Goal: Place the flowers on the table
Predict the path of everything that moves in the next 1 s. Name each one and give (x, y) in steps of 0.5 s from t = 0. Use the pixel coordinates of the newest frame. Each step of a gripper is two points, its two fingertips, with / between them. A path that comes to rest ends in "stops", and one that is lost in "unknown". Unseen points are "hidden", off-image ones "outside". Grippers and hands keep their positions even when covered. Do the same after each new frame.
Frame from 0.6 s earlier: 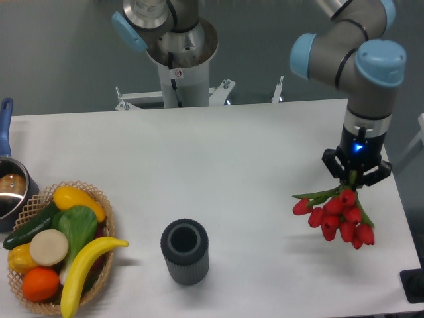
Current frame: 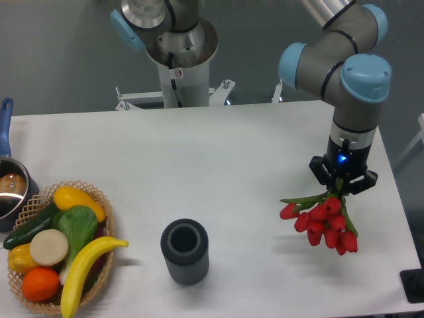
bunch of red tulips: (323, 220) (301, 222) (298, 240)
gripper: (337, 198)/(337, 198) (318, 201)/(313, 199) (330, 212)/(301, 201)

